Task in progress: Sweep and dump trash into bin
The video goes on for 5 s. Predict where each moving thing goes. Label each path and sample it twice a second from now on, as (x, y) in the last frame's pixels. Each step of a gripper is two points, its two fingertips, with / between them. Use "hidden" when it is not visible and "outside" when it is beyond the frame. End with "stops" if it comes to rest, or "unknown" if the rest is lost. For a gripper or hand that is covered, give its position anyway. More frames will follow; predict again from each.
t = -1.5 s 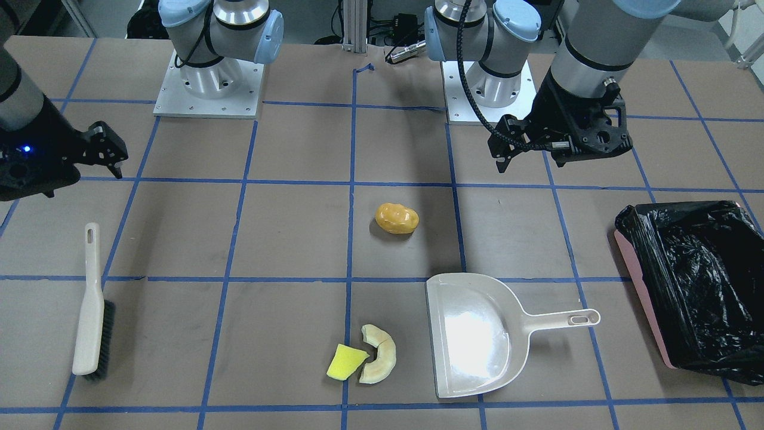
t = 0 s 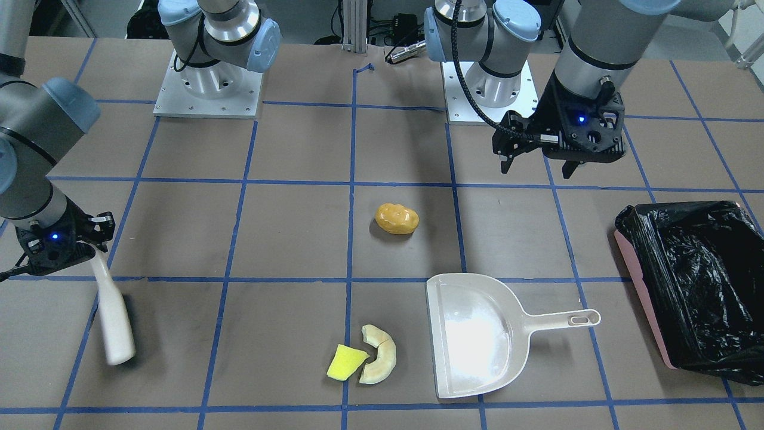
white hand brush with black bristles: (112, 308) (156, 318) (201, 329) (279, 329) (357, 330) (424, 320) (441, 306) (401, 295) (383, 257) (364, 219) (356, 191)
white dustpan: (487, 332) (487, 332) (487, 332) (487, 332) (487, 332) (487, 331) (487, 328) (487, 318) (483, 288) (480, 257) (476, 232)
yellow sponge piece: (346, 362) (346, 362) (347, 362) (375, 353) (403, 344) (445, 330) (478, 319) (472, 313) (469, 284) (466, 255) (463, 231)
pale curved melon slice: (381, 354) (381, 354) (381, 353) (403, 342) (424, 331) (459, 317) (488, 303) (485, 294) (482, 266) (479, 238) (476, 214)
robot's left gripper: (561, 177)/(505, 172) (576, 232)/(519, 216) (588, 291)/(543, 256) (577, 333)/(556, 286) (570, 340)/(560, 294) (575, 336)/(567, 301) (572, 327)/(568, 311) (574, 319)/(571, 302) (575, 278)/(572, 263) (556, 237)/(554, 223) (552, 232)/(550, 218)
robot's right gripper: (105, 249)/(89, 255) (112, 254)/(95, 256) (202, 256)/(187, 258) (281, 271)/(266, 273) (347, 272)/(333, 274) (424, 248)/(411, 250) (456, 235)/(443, 236) (395, 219)/(380, 218) (337, 161)/(323, 159) (337, 130)/(325, 127) (371, 138)/(359, 136)

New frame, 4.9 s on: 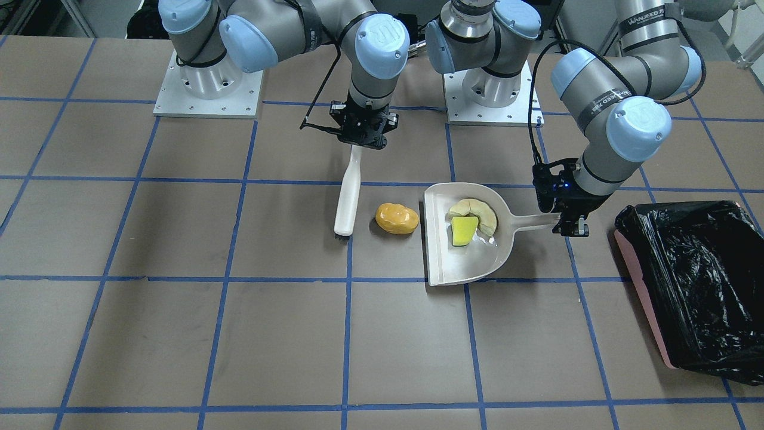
white hand brush with black bristles: (349, 188) (397, 211) (418, 220) (419, 229) (357, 248) (275, 271) (187, 295) (99, 319) (74, 324) (78, 321) (80, 319)
white dustpan: (476, 232) (472, 233) (472, 234) (475, 236) (486, 243) (546, 236) (620, 226) (693, 215) (722, 211) (730, 210) (739, 209)
orange potato-like lump: (396, 219) (428, 229) (449, 244) (469, 257) (486, 266) (555, 258) (639, 246) (722, 233) (736, 263) (718, 312) (707, 341)
yellow sponge piece: (463, 231) (460, 232) (472, 235) (486, 239) (498, 245) (558, 236) (632, 223) (706, 211) (734, 218) (741, 234) (749, 244)
pale curved melon slice: (476, 214) (472, 214) (471, 214) (472, 215) (480, 221) (537, 213) (606, 202) (675, 190) (690, 199) (680, 219) (675, 240)
robot's left gripper: (553, 232)/(551, 218) (548, 231)/(546, 217) (549, 232)/(547, 218) (549, 234)/(547, 220) (559, 238)/(555, 224) (613, 229)/(605, 214) (695, 196)/(684, 182) (758, 164)/(744, 153) outside outside outside
robot's right gripper: (365, 136)/(354, 133) (404, 158)/(392, 156) (447, 167)/(435, 167) (430, 166)/(418, 166) (380, 180)/(367, 179) (255, 220)/(239, 218) (122, 253)/(105, 252) (89, 263)/(73, 263) (97, 261)/(81, 260) (101, 268)/(68, 268) (96, 273)/(41, 273)

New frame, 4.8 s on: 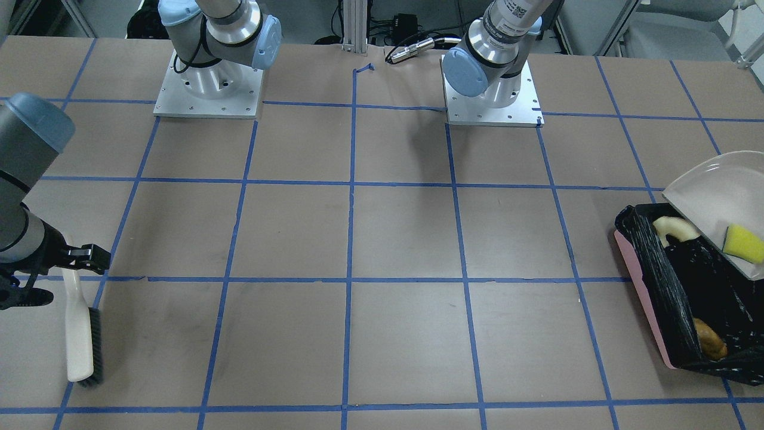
white dustpan: (734, 209) (746, 209) (749, 216) (751, 224) (736, 239) (711, 258) (629, 281) (544, 304) (492, 320) (489, 327) (488, 328)
yellow sponge piece: (745, 244) (753, 244) (739, 257) (721, 273) hidden hidden hidden hidden (714, 278) stops
pale curved melon slice: (674, 229) (676, 253) (676, 256) (676, 256) hidden hidden hidden hidden hidden hidden hidden
robot's left gripper: outside outside outside outside outside outside (709, 284)/(696, 267) (603, 316)/(597, 299) (578, 322)/(574, 305) (576, 332)/(572, 315) (579, 344)/(568, 300)
robot's right gripper: (102, 270)/(51, 270) (88, 276)/(30, 276) (83, 266)/(20, 267) (124, 240)/(57, 243) (169, 195)/(102, 194) (211, 173)/(146, 172) (222, 169)/(158, 170) stops

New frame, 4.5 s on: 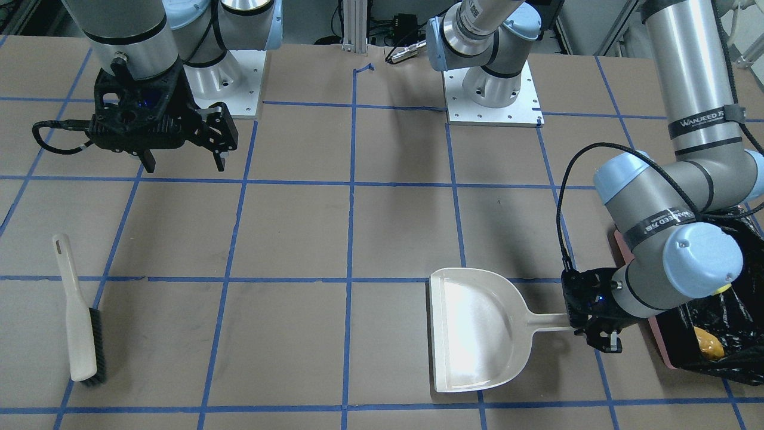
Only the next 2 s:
robot's left gripper: (576, 332)/(572, 315) (579, 344)/(568, 300) (559, 310)/(531, 263) (547, 241)/(498, 207) (558, 167)/(498, 153)

